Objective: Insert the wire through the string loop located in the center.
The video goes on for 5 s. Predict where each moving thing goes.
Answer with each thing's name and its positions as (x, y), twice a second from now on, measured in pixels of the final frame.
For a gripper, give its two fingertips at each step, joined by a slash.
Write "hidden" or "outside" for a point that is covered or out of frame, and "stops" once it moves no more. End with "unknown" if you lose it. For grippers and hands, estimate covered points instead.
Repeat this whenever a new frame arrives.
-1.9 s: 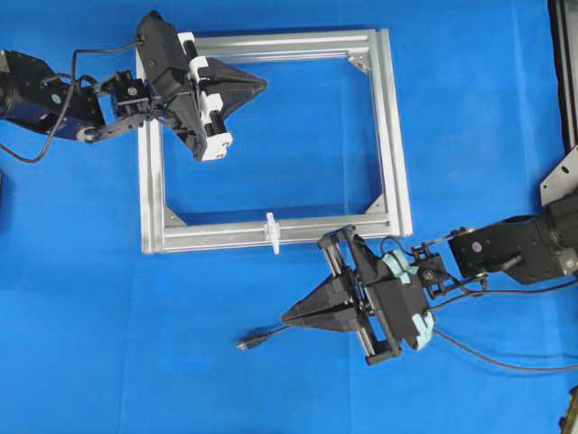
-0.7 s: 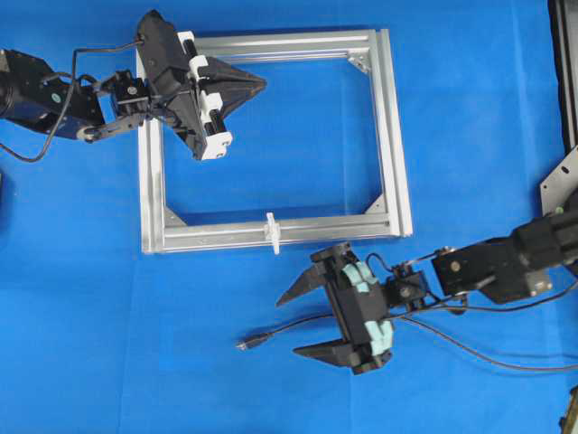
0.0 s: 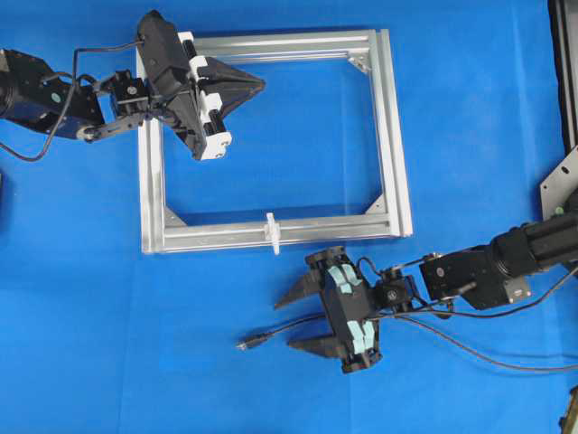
black wire with USB plug: (407, 321) (407, 320) (406, 319) (406, 318) (406, 317) (406, 316) (406, 316) (413, 314) (444, 294) (443, 270) (441, 246)
robot's right gripper: (286, 346)/(278, 312) (282, 330)/(282, 328) (281, 330)/(281, 328) (283, 330)/(283, 329) (283, 330)/(283, 329) (283, 330)/(283, 329) (283, 330)/(283, 329) (292, 327)/(291, 326) (343, 310)/(343, 308) (342, 284)/(342, 282) (333, 231)/(333, 229)

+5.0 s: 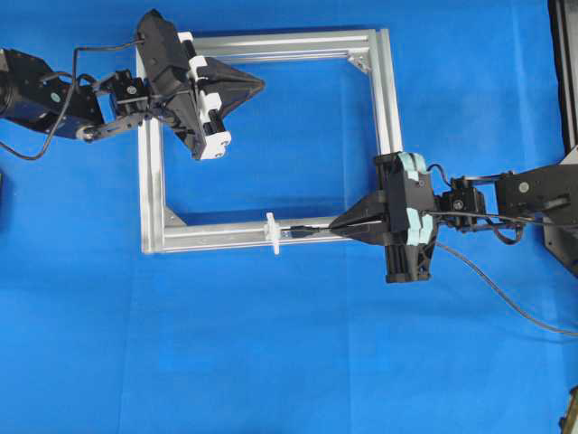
black wire with USB plug: (441, 246) (440, 245) (440, 245) (440, 245) (440, 245) (440, 245) (440, 245) (430, 250) (417, 257) (411, 260) (410, 260)
robot's right gripper: (333, 231)/(333, 230) (332, 230)/(332, 228) (332, 230)/(332, 228) (332, 230)/(332, 228) (332, 230)/(332, 228) (332, 230)/(332, 228) (332, 230)/(332, 228) (330, 231)/(330, 229) (293, 233)/(293, 231) (280, 234)/(280, 233) (280, 234)/(280, 232)

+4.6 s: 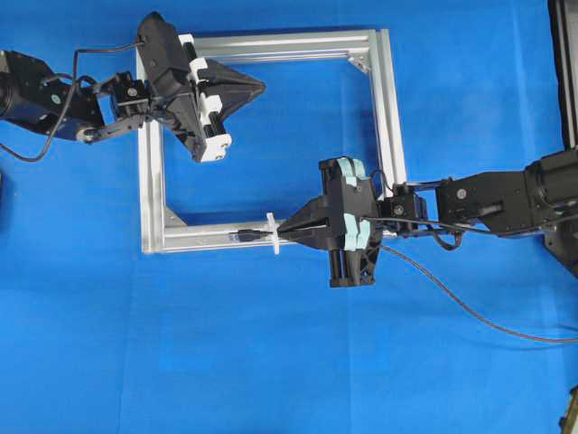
robot's left gripper: (261, 91)/(263, 94) (261, 91)/(263, 95) (257, 144)/(258, 147) (251, 237)/(251, 241) (256, 228)/(255, 254) (257, 212)/(254, 272) (254, 214)/(253, 271) (254, 210)/(253, 267) (254, 210)/(253, 266) (251, 234)/(251, 242) (252, 234)/(252, 242)

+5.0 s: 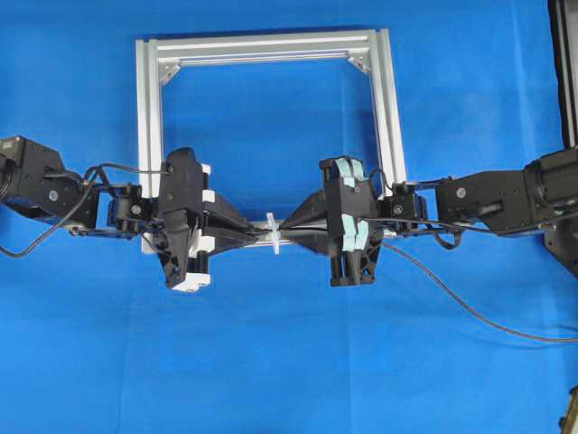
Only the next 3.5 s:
black wire with USB plug: (410, 258) (410, 258) (377, 270) (344, 283) (330, 286) (343, 291) stops
robot's left gripper: (252, 234)/(252, 242) (252, 234)/(252, 241) (222, 231)/(222, 239) (144, 222)/(144, 230) (120, 220)/(119, 228) (123, 210)/(119, 243) (124, 199)/(117, 254) (130, 189)/(124, 246)
robot's right gripper: (282, 239)/(281, 226) (282, 264)/(282, 202) (282, 264)/(282, 203) (284, 267)/(284, 205) (285, 267)/(284, 205) (285, 267)/(284, 205) (286, 267)/(285, 205) (293, 261)/(291, 195)

